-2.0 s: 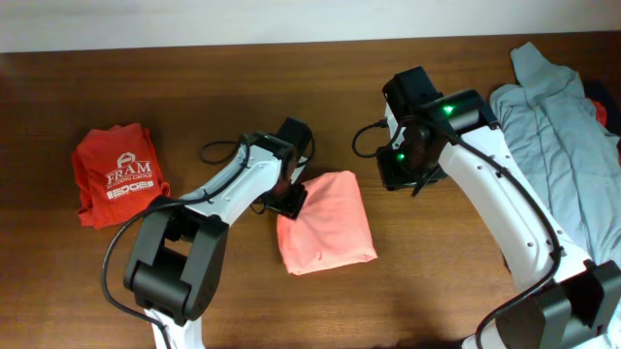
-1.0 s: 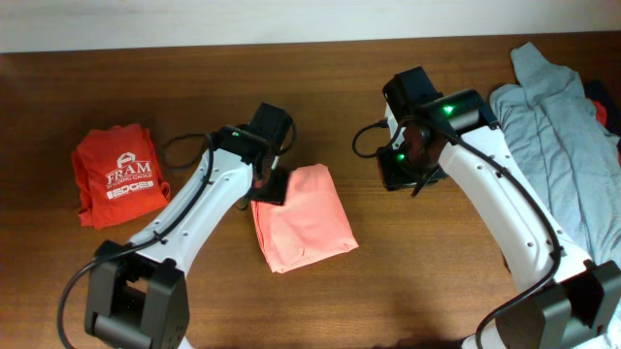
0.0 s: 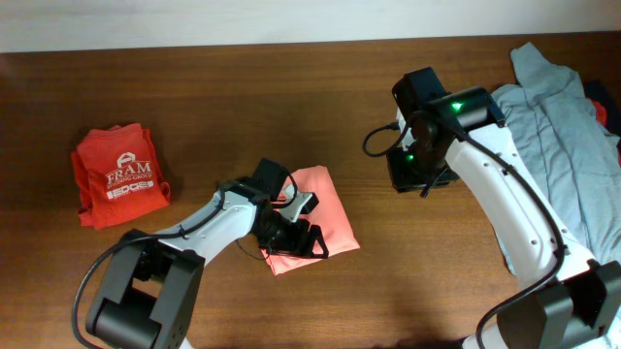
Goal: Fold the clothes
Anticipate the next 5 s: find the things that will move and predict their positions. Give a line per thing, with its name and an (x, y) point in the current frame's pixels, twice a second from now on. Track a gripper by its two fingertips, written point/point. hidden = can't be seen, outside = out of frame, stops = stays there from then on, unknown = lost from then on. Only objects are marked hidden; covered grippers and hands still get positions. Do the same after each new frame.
folded pink shirt: (305, 220) (305, 220) (305, 221) (303, 219) (303, 218) (304, 222) (318, 228) (332, 232) (334, 232) (333, 235) (257, 206)
robot's left gripper: (301, 252)/(326, 255) (311, 193)/(336, 206) (319, 183)/(345, 196) (307, 160)/(333, 172) (274, 152)/(301, 158) (275, 183)/(301, 186) (269, 238)/(291, 234) (274, 230)/(298, 226) (278, 183)/(308, 188) (326, 206)/(329, 207) (253, 172)/(254, 172)
robot's right gripper: (399, 185)/(418, 183) (400, 185)/(418, 183) (400, 187)/(418, 185) (401, 188)/(419, 186) (350, 198)/(360, 196) (334, 244)/(342, 243) (350, 238)/(359, 237) (375, 230)/(391, 228) (390, 178)/(409, 175) (396, 185)/(414, 182) (416, 189)/(435, 186)

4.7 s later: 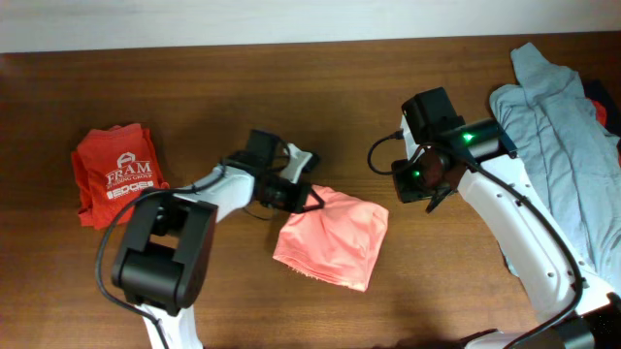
folded pink shirt: (332, 237) (208, 186) (147, 164) (131, 163) (121, 166) stops
robot's left gripper: (321, 203)/(321, 204) (183, 159)/(185, 158) (109, 144)/(112, 143) (96, 146)/(99, 145) (45, 174)/(87, 150) (128, 161)/(155, 144) (231, 178)/(272, 186) (227, 188)/(272, 201) (205, 215)/(256, 233) (202, 235)/(252, 253) (202, 235)/(251, 253)
robot's right gripper: (402, 189)/(421, 186) (431, 179)/(452, 177) (439, 178)/(460, 176) (440, 181)/(461, 179) (440, 181)/(461, 179) (435, 180)/(466, 178) (406, 164)/(457, 160) (417, 166)/(469, 166) (445, 226)/(501, 226) (445, 233)/(500, 233) (452, 245)/(507, 246)

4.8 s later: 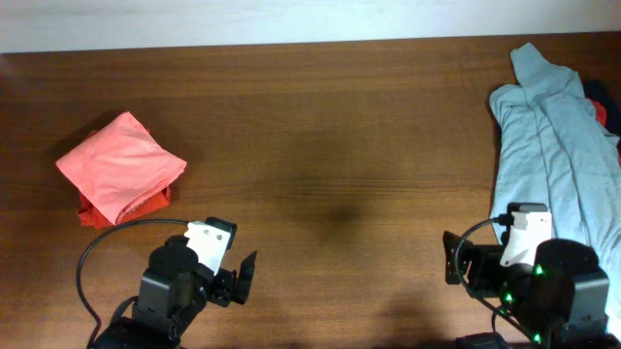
robot's left gripper: (202, 235)/(252, 253) (202, 235)/(252, 253) (202, 236)/(251, 253) (202, 236)/(251, 253) (195, 238)/(245, 254) (163, 220)/(215, 220) (151, 224)/(204, 219) stops
robot's right gripper: (446, 235)/(501, 235) (444, 229)/(496, 228) (433, 211)/(480, 211) stops

